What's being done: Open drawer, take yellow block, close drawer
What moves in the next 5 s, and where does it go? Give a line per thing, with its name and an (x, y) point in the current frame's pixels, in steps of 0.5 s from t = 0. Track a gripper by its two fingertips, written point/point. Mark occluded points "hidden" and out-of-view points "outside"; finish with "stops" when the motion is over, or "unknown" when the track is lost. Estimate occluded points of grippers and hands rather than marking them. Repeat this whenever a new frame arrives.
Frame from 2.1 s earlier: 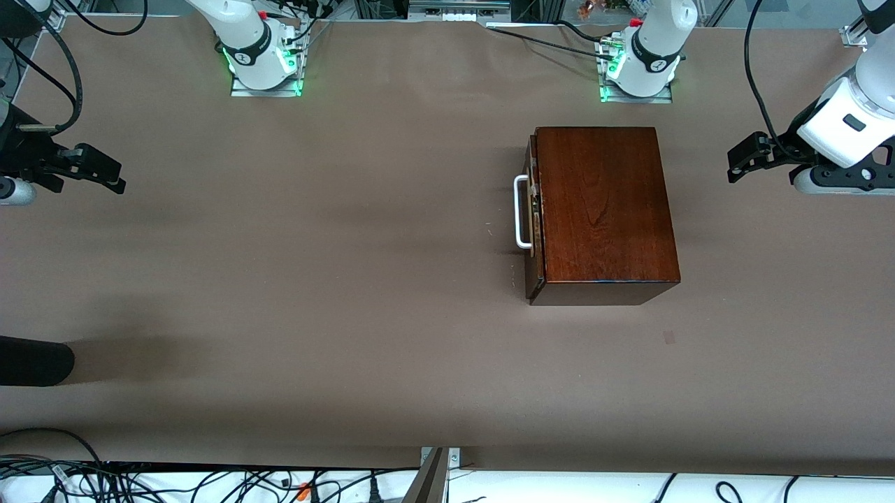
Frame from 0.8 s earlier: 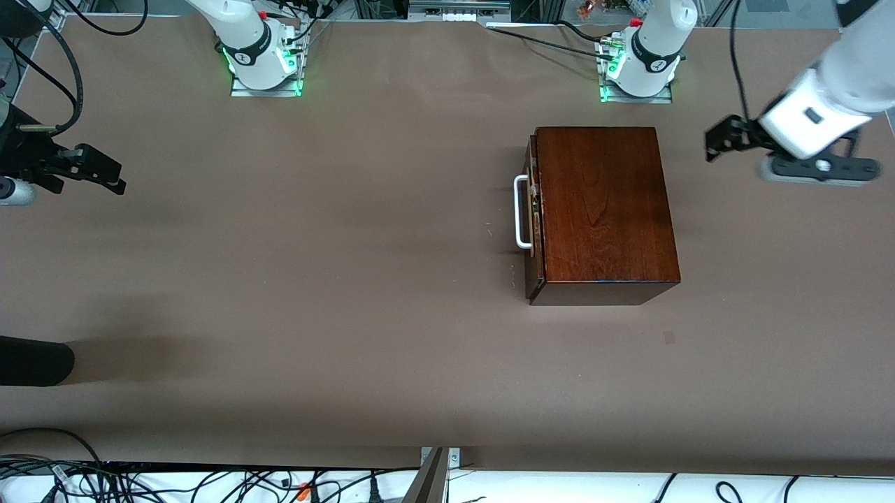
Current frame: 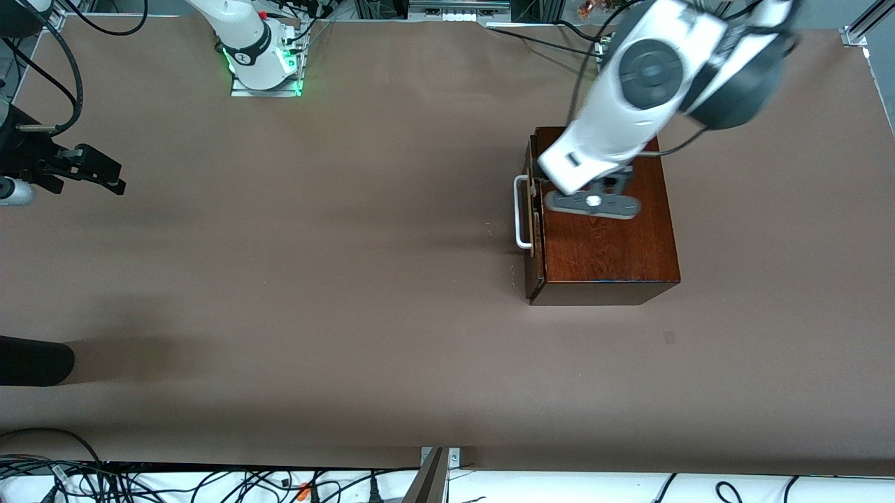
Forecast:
wooden drawer with white handle: (593, 214) (593, 214) (593, 214) (593, 214) (593, 214) (592, 214) (592, 214) (583, 214) (569, 214) (557, 214) (554, 214)
yellow block: hidden hidden hidden hidden hidden hidden hidden (545, 189) (533, 189) (522, 187) (519, 187)
robot's left gripper: (542, 182)/(591, 188) (499, 193)/(543, 198) (482, 203)/(521, 205) (487, 209)/(525, 210) (488, 207)/(526, 208) (485, 209)/(522, 210) (480, 214)/(518, 212) (471, 215)/(509, 212) (456, 215)/(493, 212) (445, 213)/(482, 211) (441, 213)/(479, 210)

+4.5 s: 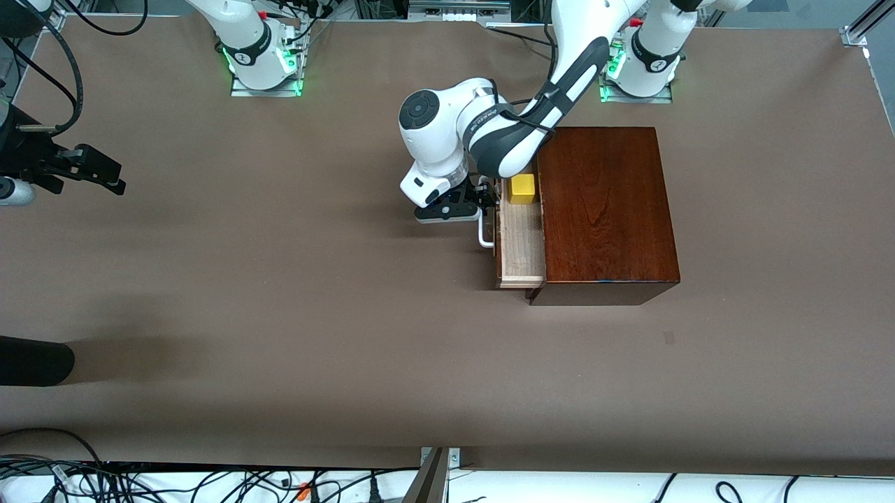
robot's left gripper: (445, 213)/(482, 211) (441, 213)/(479, 210) (434, 199)/(474, 199) (484, 198)/(531, 195) (590, 205)/(645, 204) (672, 192)/(728, 199) (720, 180)/(775, 182) (721, 183)/(777, 185) (733, 184)/(789, 184) stops
robot's right gripper: (63, 188)/(120, 190) (63, 188)/(120, 190) (62, 189)/(120, 190) (64, 189)/(121, 190) (132, 178)/(184, 187) (277, 142)/(317, 167) (398, 125)/(420, 161) (474, 122)/(481, 161) (506, 148)/(511, 184) (507, 171)/(513, 205) (510, 175)/(516, 208)

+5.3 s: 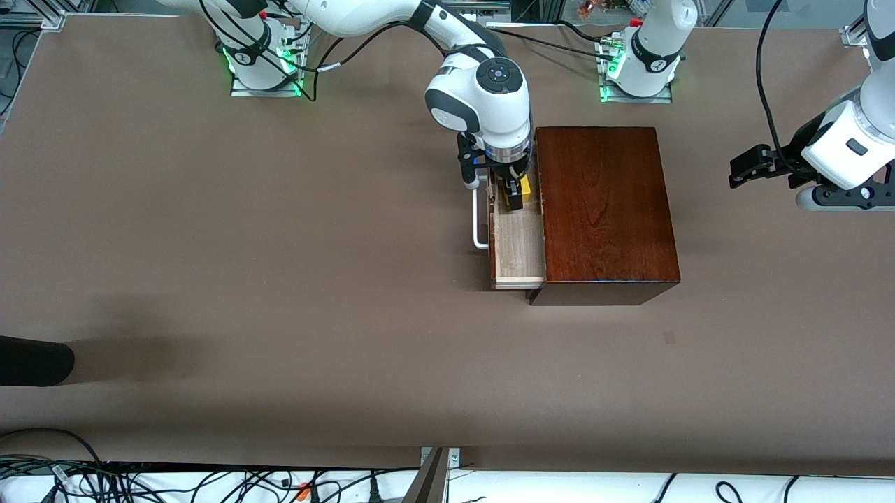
yellow block: (516, 187) (512, 180) (460, 184) (351, 216) (245, 248) (257, 285) (269, 314) (281, 314) stops
robot's left gripper: (732, 182)/(787, 182) (732, 182)/(787, 182) (732, 182)/(787, 182) (732, 181)/(787, 182) (731, 179)/(786, 179) (726, 176)/(781, 178) (712, 169)/(766, 177) (603, 176)/(653, 188) (497, 183)/(542, 195) (448, 189)/(489, 198) (426, 183)/(463, 187)
robot's right gripper: (510, 178)/(515, 208) (509, 182)/(512, 202) (483, 156)/(488, 180) (349, 187)/(366, 209) (231, 252)/(254, 264) (236, 307)/(258, 310) (263, 318)/(284, 319) (273, 318)/(294, 319) (273, 317)/(299, 317) (243, 301)/(283, 302) (161, 278)/(207, 281)

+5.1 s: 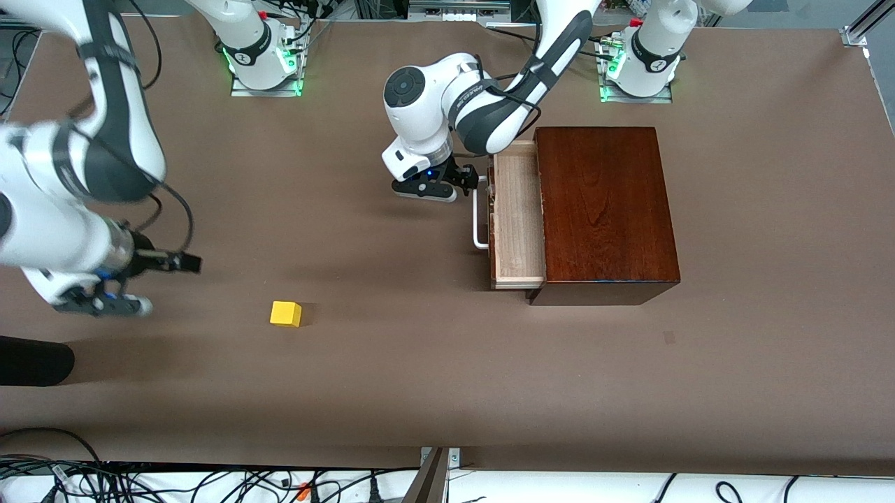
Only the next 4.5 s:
wooden drawer with white handle: (551, 214) (552, 214) (564, 214) (582, 214) (593, 214) stops
robot's left gripper: (428, 186)/(465, 191) (427, 199)/(462, 205) (442, 204)/(478, 207) (464, 216)/(501, 217) (474, 218)/(511, 220) (479, 221)/(518, 222) (511, 201)/(561, 196) (645, 207)/(700, 205) (718, 191)/(771, 190) (725, 193)/(778, 191)
robot's right gripper: (148, 265)/(195, 268) (87, 208)/(140, 213) (61, 158)/(117, 162) (63, 152)/(120, 156) (65, 154)/(122, 157) (66, 161)/(123, 164) (76, 163)/(130, 165) stops

